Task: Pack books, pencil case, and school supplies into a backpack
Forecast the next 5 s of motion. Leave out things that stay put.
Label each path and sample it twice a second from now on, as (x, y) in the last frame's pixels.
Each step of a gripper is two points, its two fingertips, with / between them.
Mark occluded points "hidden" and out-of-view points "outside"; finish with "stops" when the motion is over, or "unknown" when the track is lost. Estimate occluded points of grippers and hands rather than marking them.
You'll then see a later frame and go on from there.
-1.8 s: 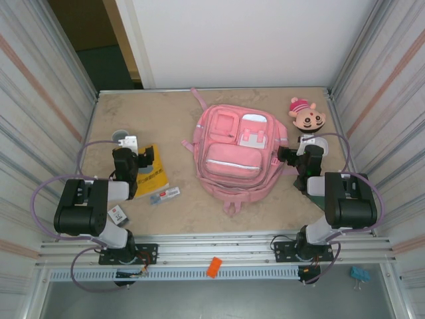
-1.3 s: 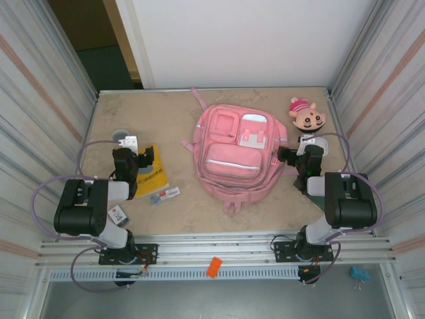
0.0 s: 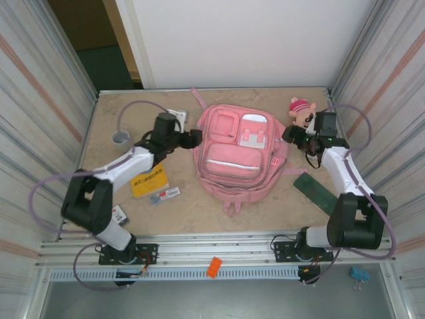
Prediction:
pink backpack: (240, 153) (229, 155) (217, 156) (216, 157) (215, 158) (215, 158) (214, 155) (210, 153) (208, 154) stops
robot's left gripper: (185, 130)/(200, 132) (200, 149)/(208, 148) (185, 162)/(193, 160) (182, 152)/(193, 153) (217, 163)/(221, 176) (221, 164)/(222, 183) (222, 169)/(222, 170) (209, 154)/(209, 156) (205, 150)/(206, 151) (205, 150)/(205, 151) (204, 146)/(204, 147)
robot's right gripper: (286, 134)/(300, 143) (261, 155)/(269, 160) (241, 151)/(249, 156) (253, 141)/(261, 147) (265, 146)/(274, 153) (267, 146)/(276, 153) (269, 148)/(277, 157) (264, 145)/(272, 151) (259, 146)/(266, 152) (250, 145)/(256, 150) (251, 150)/(254, 152)

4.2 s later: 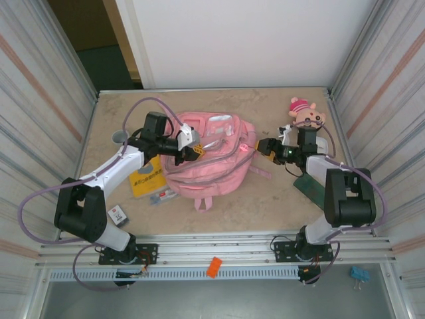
pink backpack: (207, 155) (207, 156) (207, 155) (207, 154) (207, 154) (207, 153) (206, 148) (206, 144) (210, 145) (213, 145) (213, 146)
robot's left gripper: (205, 150)/(205, 151) (204, 149)/(205, 151) (204, 145)/(204, 147) (204, 145)/(204, 147) (204, 145)/(204, 147) (204, 144)/(204, 145) (203, 137)/(204, 138) (208, 135)/(209, 136) (218, 135)/(219, 136) (221, 140)/(221, 141) (218, 141)/(218, 142)
robot's right gripper: (254, 147)/(260, 152) (250, 146)/(255, 151) (252, 151)/(253, 152) (251, 151)/(254, 154) (250, 150)/(253, 153) (250, 152)/(250, 152) (244, 156)/(244, 156) (235, 164)/(235, 164) (220, 167)/(224, 170) (233, 153)/(239, 162) (239, 151)/(246, 161)

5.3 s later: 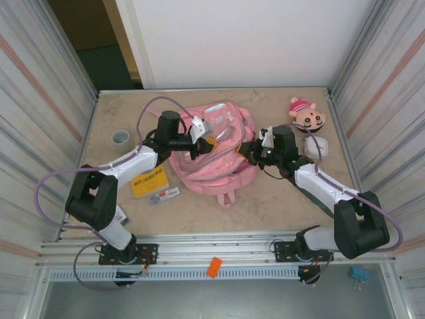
pink backpack: (214, 148) (214, 148) (214, 148) (213, 148) (212, 149) (213, 149) (216, 150) (220, 150) (224, 150) (228, 148) (232, 147)
robot's left gripper: (218, 142)/(219, 143) (211, 133)/(219, 142) (215, 170)/(225, 174) (224, 175)/(235, 178) (218, 177)/(228, 179) (221, 173)/(222, 173) (225, 174)/(225, 174) (224, 180)/(224, 180) (205, 176)/(205, 176) (218, 173)/(218, 173) (211, 169)/(211, 169)
robot's right gripper: (236, 151)/(237, 153) (239, 149)/(240, 150) (234, 147)/(235, 147) (233, 147)/(234, 148) (231, 147)/(232, 148) (230, 148)/(231, 149) (230, 149)/(231, 149) (233, 150)/(234, 150) (247, 138)/(251, 140) (237, 153)/(240, 156) (253, 133)/(257, 140)

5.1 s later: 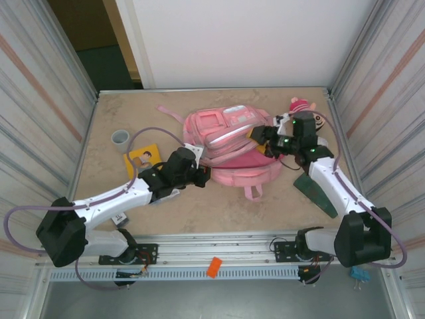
pink backpack: (233, 146) (235, 146) (238, 157) (235, 149) (232, 141) stops
yellow book: (146, 171) (146, 171) (146, 171) (146, 171) (146, 171) (146, 171) (146, 171) (146, 171) (146, 171) (149, 170) (155, 169)
robot's left gripper: (211, 170)/(211, 170) (204, 165)/(204, 165) (190, 155)/(192, 155) (177, 144)/(191, 143) (169, 155)/(183, 152) (171, 163)/(184, 159) (172, 161)/(184, 155) (164, 157)/(176, 150) (142, 168)/(152, 158) (153, 169)/(160, 163) (167, 168)/(177, 162)
robot's right gripper: (246, 136)/(251, 144) (250, 140)/(250, 140) (252, 127)/(252, 128) (242, 124)/(243, 125) (238, 146)/(246, 152) (251, 170)/(263, 178) (243, 154)/(253, 161) (241, 162)/(250, 168) (219, 157)/(230, 161) (203, 165)/(214, 168) (195, 162)/(207, 164)

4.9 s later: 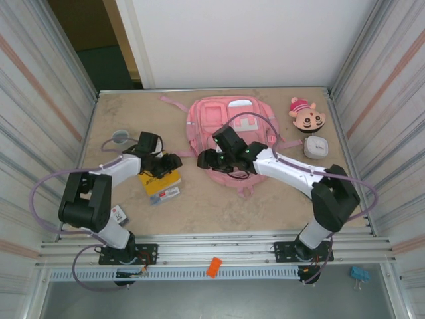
yellow book: (155, 169) (155, 169) (155, 169) (155, 168) (157, 161) (161, 160) (165, 160) (169, 161) stops
robot's left gripper: (172, 170)/(181, 164) (141, 167)/(147, 158) (144, 183)/(151, 174) (142, 187)/(149, 179) (141, 175)/(147, 169) (143, 172)/(148, 165) (147, 164)/(152, 158) (152, 160)/(157, 154) (158, 182)/(164, 175) (150, 179)/(157, 172) (161, 174)/(165, 171)
robot's right gripper: (199, 164)/(211, 166) (177, 165)/(189, 164) (176, 177)/(181, 176) (177, 177)/(179, 177) (176, 178)/(178, 178) (177, 178)/(179, 178) (179, 178)/(181, 178) (179, 178)/(183, 178) (185, 173)/(187, 173) stops

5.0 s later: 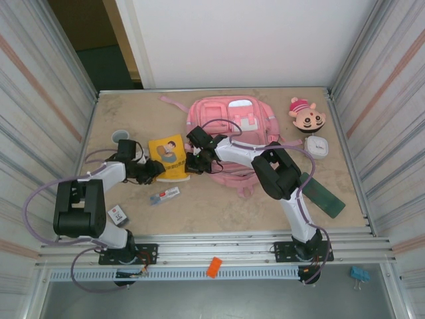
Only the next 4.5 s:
yellow book: (169, 159) (169, 156) (202, 122) (242, 112) (247, 110) (246, 112) (241, 126) (229, 154) (225, 165) (224, 171)
robot's left gripper: (161, 175)/(165, 171) (163, 167)/(165, 166) (188, 142)/(190, 143) (219, 134)/(220, 135) (222, 132)/(222, 134) (221, 132)/(222, 134) (206, 134)/(213, 146) (196, 148)/(204, 170) (188, 152)/(197, 177) (199, 154)/(205, 176)
robot's right gripper: (186, 173)/(188, 173) (185, 166)/(194, 169) (214, 138)/(226, 140) (252, 139)/(264, 139) (242, 139)/(248, 136) (248, 140)/(249, 137) (251, 146)/(252, 145) (245, 174)/(246, 170) (252, 170)/(253, 166) (247, 180)/(247, 176)

